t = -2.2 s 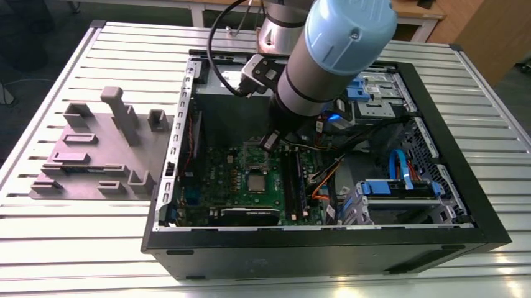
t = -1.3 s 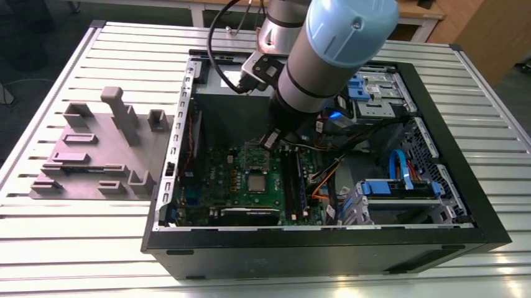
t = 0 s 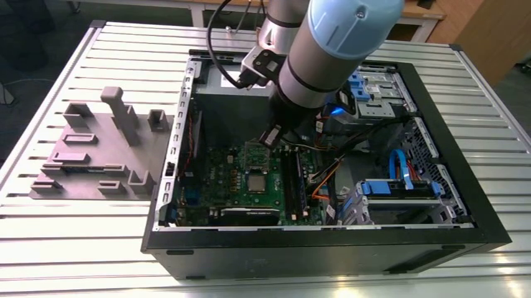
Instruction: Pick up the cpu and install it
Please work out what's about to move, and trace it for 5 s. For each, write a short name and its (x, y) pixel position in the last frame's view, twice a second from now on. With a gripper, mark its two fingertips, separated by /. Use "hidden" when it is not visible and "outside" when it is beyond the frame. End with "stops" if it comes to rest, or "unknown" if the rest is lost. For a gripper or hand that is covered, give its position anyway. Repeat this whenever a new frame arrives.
gripper: (275, 138)/(275, 138) (275, 137)/(275, 137) (275, 137)/(275, 137) (275, 139)/(275, 139) (275, 141)/(275, 141) (275, 142)/(275, 142) (275, 144)/(275, 144) (275, 145)/(275, 145) (275, 147)/(275, 147) stops

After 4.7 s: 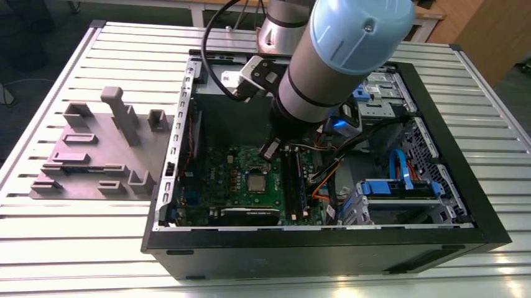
metal CPU socket load plate: (256, 160) (256, 161) (256, 163) (256, 165) (256, 178) (256, 184) stops
gripper: (275, 149)/(275, 149) (275, 151)/(275, 151) (275, 152)/(275, 152) (275, 154)/(275, 154) (275, 155)/(275, 155) (275, 155)/(275, 155) (271, 155)/(271, 155) (268, 158)/(268, 158) (267, 162)/(266, 163) stops

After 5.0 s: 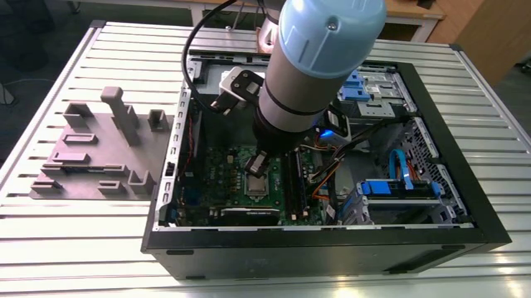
gripper: (266, 163)/(266, 164) (266, 164)/(266, 164) (266, 164)/(266, 164) (266, 163)/(266, 163) (266, 161)/(266, 161) (266, 161)/(266, 161) (266, 161)/(266, 161) (266, 161)/(266, 161) (268, 158)/(268, 158) (272, 155)/(272, 155) (279, 153)/(279, 153)

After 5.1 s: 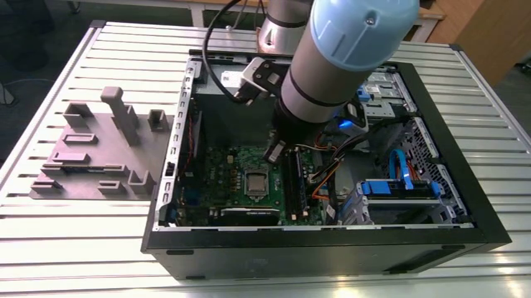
gripper: (280, 152)/(280, 152) (281, 146)/(281, 146) (282, 144)/(282, 144) (283, 142)/(283, 142) (282, 141)/(282, 141) (280, 141)/(280, 141) (279, 141)/(279, 141) (279, 143)/(278, 143) (278, 144)/(278, 144) stops

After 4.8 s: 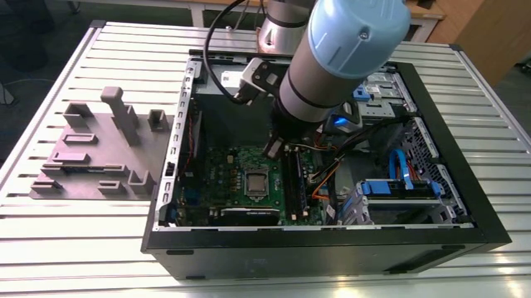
gripper: (278, 146)/(277, 146) (277, 148)/(277, 149) (277, 151)/(277, 151) (277, 153)/(277, 153) (277, 154)/(277, 155) (276, 156)/(276, 156) stops

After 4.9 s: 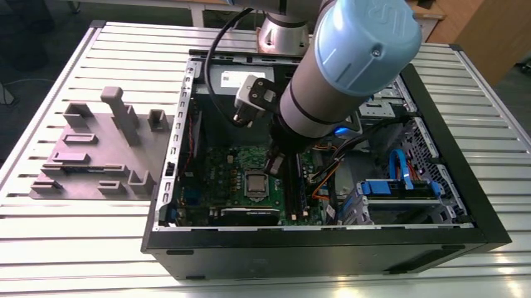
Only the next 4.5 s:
gripper: (274, 159)/(274, 159) (274, 159)/(274, 160) (275, 160)/(275, 160) (276, 162)/(276, 162) (275, 166)/(275, 166) stops

